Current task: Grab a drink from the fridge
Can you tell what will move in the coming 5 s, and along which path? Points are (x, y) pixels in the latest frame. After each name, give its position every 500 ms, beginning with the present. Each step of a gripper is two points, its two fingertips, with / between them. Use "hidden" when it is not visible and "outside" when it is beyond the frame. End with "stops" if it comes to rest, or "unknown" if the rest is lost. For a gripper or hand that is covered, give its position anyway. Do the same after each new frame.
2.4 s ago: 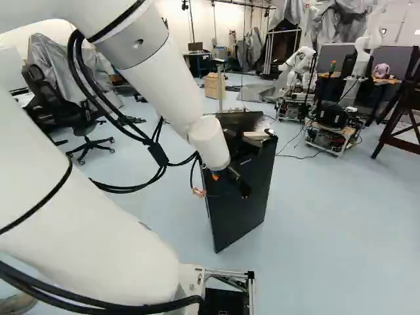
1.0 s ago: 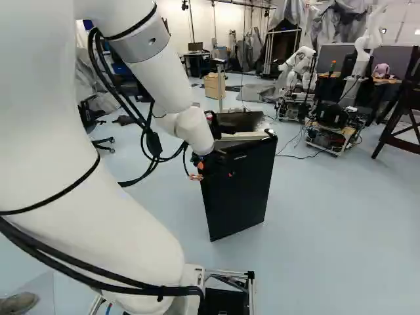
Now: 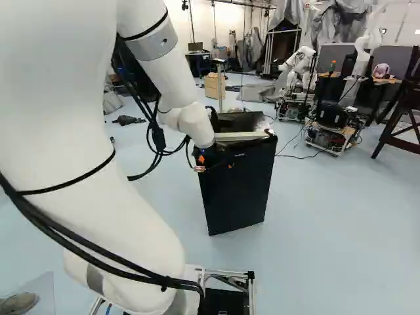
robot's right gripper: (205, 161)/(231, 166) (206, 158)/(232, 163) (207, 159)/(232, 164) (208, 159)/(232, 163) (209, 155)/(233, 159) (210, 154)/(233, 158) (210, 154)/(233, 158) (207, 159)/(232, 163) (207, 159)/(232, 164) (207, 151)/(233, 155) (207, 138)/(232, 140)

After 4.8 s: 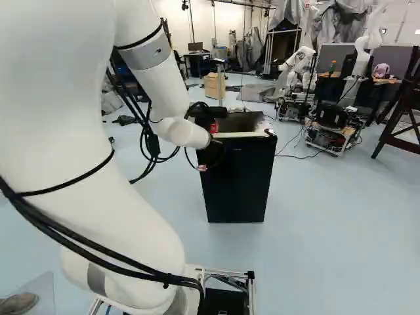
red soda can: (212, 125) (212, 125) (212, 125) (212, 125) (212, 125) (212, 125) (212, 125) (211, 124) (211, 122) (211, 117) (210, 112)
robot's right gripper: (208, 143)/(233, 146) (207, 129)/(232, 131) (204, 121)/(229, 121) (198, 118)/(223, 118) (200, 119)/(223, 118) (201, 116)/(224, 116) (202, 117)/(224, 117) (208, 116)/(219, 116) (209, 115)/(218, 114) (209, 108)/(218, 108) (208, 102)/(217, 102)

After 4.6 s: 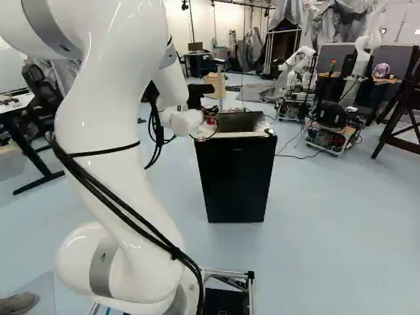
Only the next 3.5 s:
red soda can: (211, 116) (210, 112) (209, 112) (207, 117) (203, 128) (199, 139) (196, 148) (193, 157)
robot's right gripper: (209, 107)/(218, 107) (208, 102)/(217, 102) (208, 104)/(217, 104) (205, 108)/(215, 108) (201, 117)/(211, 117) (197, 130)/(207, 131) (193, 141)/(204, 141) (192, 147)/(203, 147)

